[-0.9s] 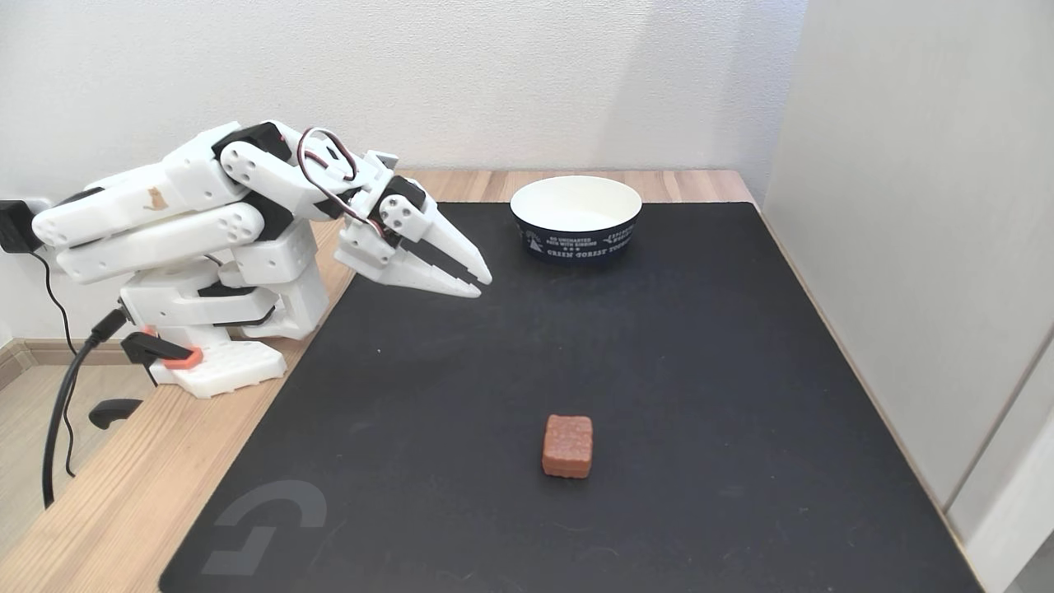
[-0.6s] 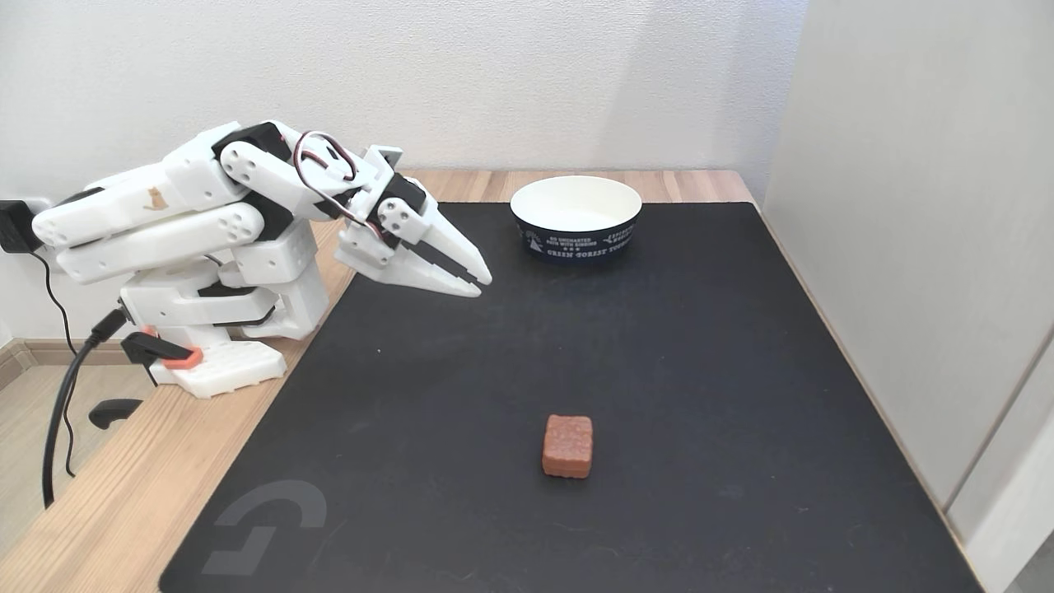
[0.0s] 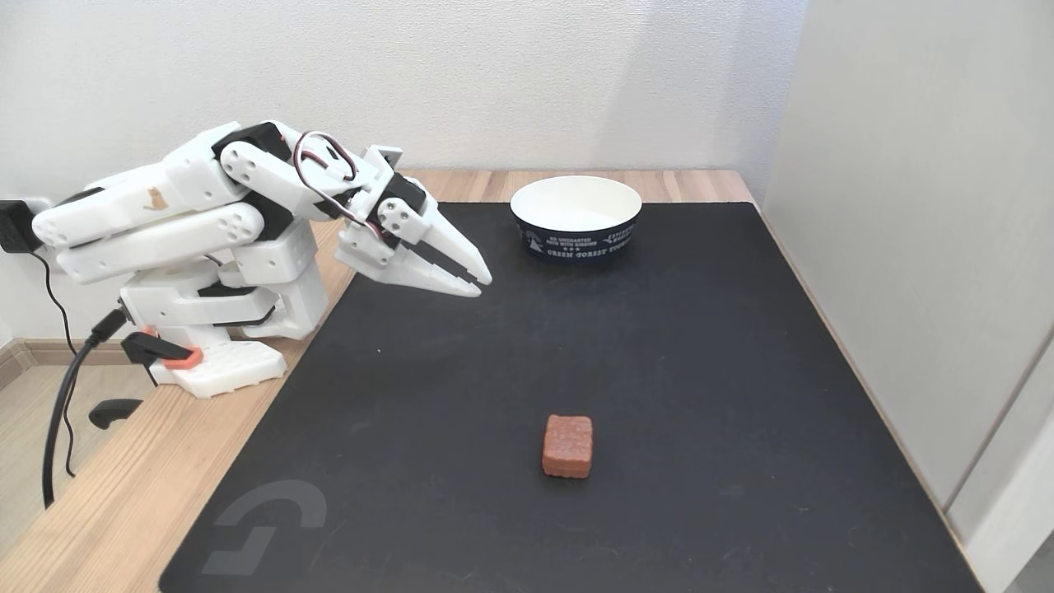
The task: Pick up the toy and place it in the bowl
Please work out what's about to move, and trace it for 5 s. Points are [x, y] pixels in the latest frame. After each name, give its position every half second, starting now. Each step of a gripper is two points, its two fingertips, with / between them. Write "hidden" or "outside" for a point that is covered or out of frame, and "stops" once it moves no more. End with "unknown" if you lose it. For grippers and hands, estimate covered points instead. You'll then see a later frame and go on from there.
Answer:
brown toy block: [567, 446] [567, 446] [567, 446] [567, 446] [567, 446] [567, 446] [567, 446] [567, 446] [593, 427] [613, 140] [550, 173]
gripper: [482, 294]/[482, 294] [485, 296]/[507, 269] [469, 297]/[525, 238] [466, 279]/[555, 243] [483, 397]/[594, 402] [512, 440]/[615, 449] [517, 450]/[617, 459] [530, 459]/[541, 459] [577, 423]/[587, 423] [601, 156]/[608, 150] [548, 181]/[553, 176]

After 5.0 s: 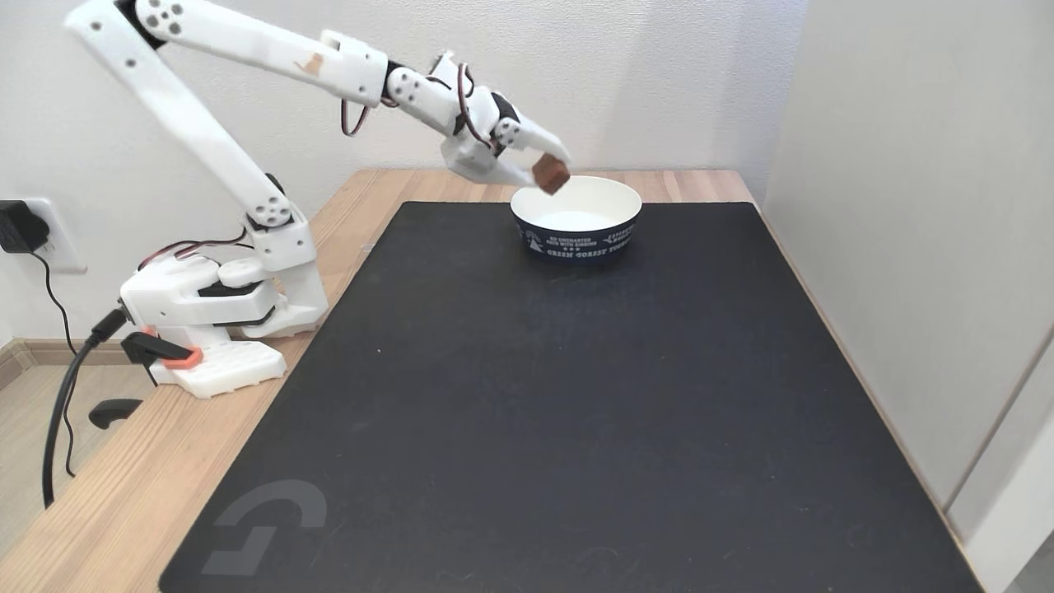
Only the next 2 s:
brown toy block: [550, 173] [571, 197] [591, 221] [599, 231] [599, 231]
gripper: [548, 181]/[553, 176] [552, 202]/[578, 176] [571, 163]/[571, 162] [501, 261]/[501, 261] [481, 286]/[481, 286]

